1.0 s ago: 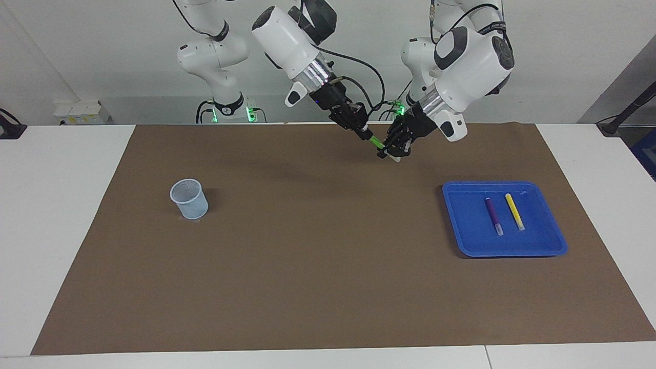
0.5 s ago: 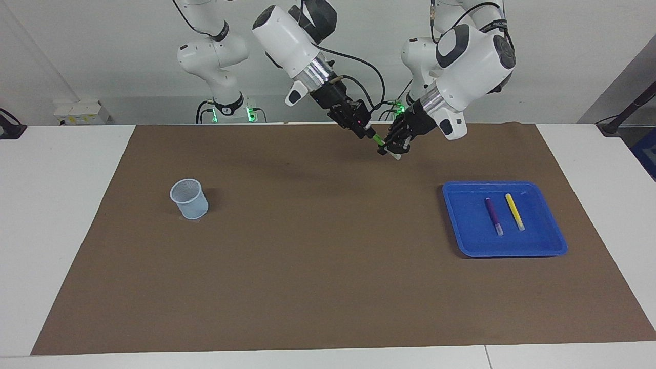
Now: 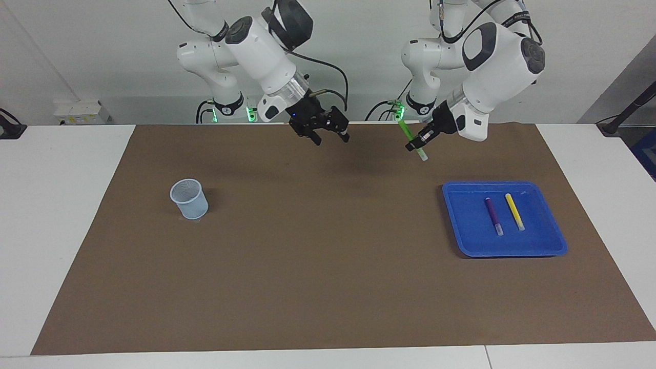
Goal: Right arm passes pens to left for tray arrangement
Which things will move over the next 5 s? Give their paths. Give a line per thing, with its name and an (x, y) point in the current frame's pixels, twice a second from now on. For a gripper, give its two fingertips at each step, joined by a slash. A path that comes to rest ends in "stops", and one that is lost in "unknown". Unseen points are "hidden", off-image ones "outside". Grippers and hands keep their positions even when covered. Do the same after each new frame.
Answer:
green pen: (413, 141) (458, 143) (480, 161) (481, 182) (479, 199) (476, 210) (477, 217) stops
robot's left gripper: (409, 149)/(411, 146) (454, 150)/(459, 149) (475, 168)/(480, 168) (476, 190)/(481, 190) (475, 206)/(480, 206) (471, 218)/(476, 218) (473, 222)/(485, 222) (467, 220)/(495, 220) (478, 211)/(508, 210) (494, 187)/(527, 185) (497, 154)/(532, 152)
robot's right gripper: (321, 143)/(347, 140) (267, 152)/(296, 151) (211, 160)/(243, 153) (188, 165)/(223, 158) (178, 163)/(212, 158) (177, 161)/(211, 155) (172, 160)/(206, 155) (150, 166)/(187, 163) (147, 166)/(184, 163) (137, 154)/(176, 153) (139, 155)/(177, 153)

